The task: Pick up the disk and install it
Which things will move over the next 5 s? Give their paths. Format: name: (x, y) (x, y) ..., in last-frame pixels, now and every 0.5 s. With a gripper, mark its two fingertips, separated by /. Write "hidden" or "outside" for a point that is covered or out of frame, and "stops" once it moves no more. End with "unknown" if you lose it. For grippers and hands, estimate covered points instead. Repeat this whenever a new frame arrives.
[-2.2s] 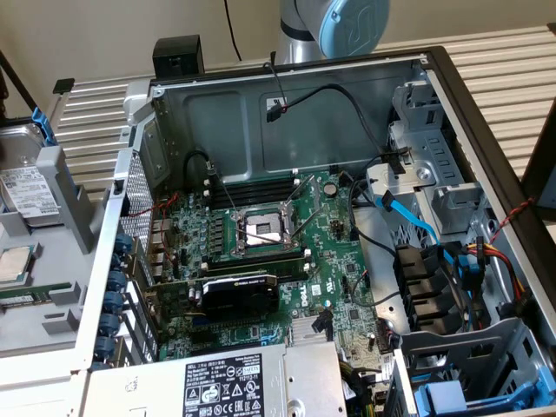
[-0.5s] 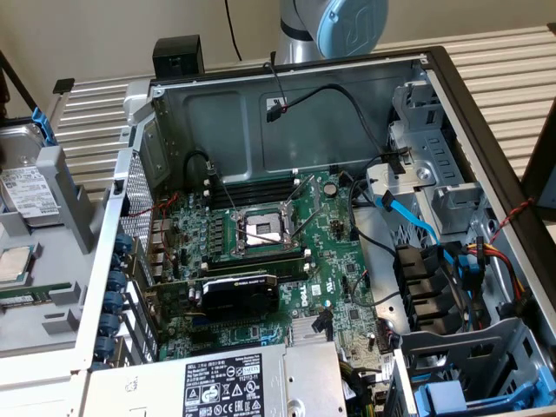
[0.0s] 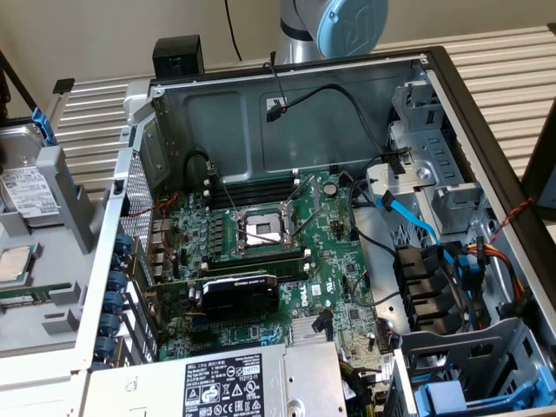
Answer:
black robot gripper: (0, 170)/(2, 132) (0, 171)/(2, 134) (0, 172)/(2, 135) (0, 172)/(2, 135) (0, 172)/(2, 135) (0, 172)/(2, 136) (0, 172)/(2, 139) (0, 173)/(1, 149) (0, 173)/(1, 155) (0, 173)/(0, 159) (0, 172)/(0, 161)

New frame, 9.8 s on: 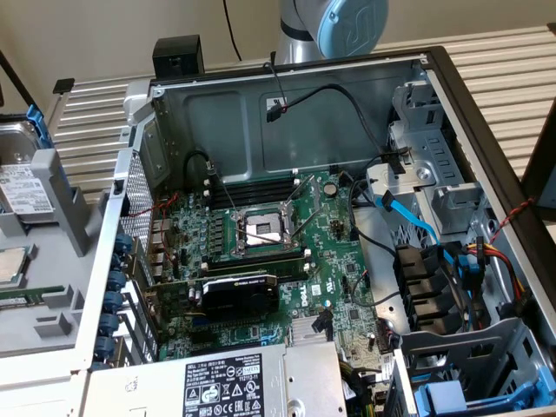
hard disk in blue caddy: (10, 169) (9, 165) (8, 162) (6, 158) (5, 153) (3, 148) (1, 140) (0, 131) (0, 121) (0, 112) (0, 104)

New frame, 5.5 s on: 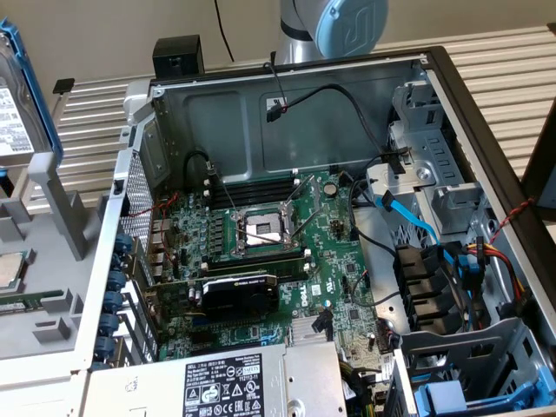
hard disk in blue caddy: (0, 96) (0, 87) (0, 78) (0, 68) (1, 59) (3, 47) (6, 36) (7, 20) (7, 3) (7, 0) (16, 0)

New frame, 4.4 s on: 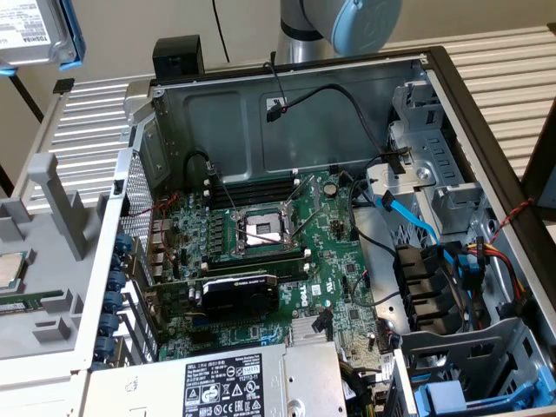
hard disk in blue caddy: (5, 0) (14, 0) (25, 0) (36, 0) (50, 1) (55, 4) (66, 8) (81, 12) (104, 14) (118, 21) (125, 26)

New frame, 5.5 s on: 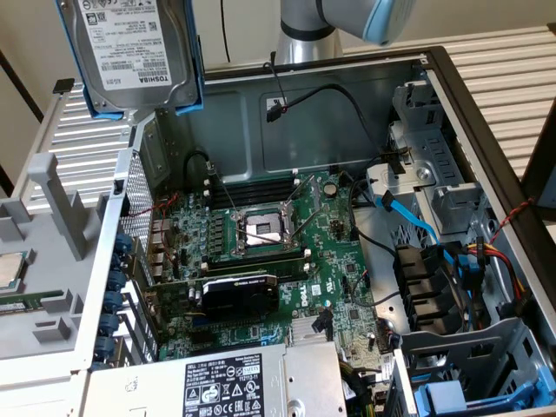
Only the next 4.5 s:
hard disk in blue caddy: (129, 30) (141, 37) (154, 45) (169, 53) (184, 61) (200, 67) (222, 67) (241, 73) (260, 81) (281, 95)
black robot gripper: outside outside outside outside outside (156, 25)/(158, 14) (180, 24)/(182, 14) (201, 29)/(202, 19) (221, 37)/(221, 26) (242, 50)/(242, 39)

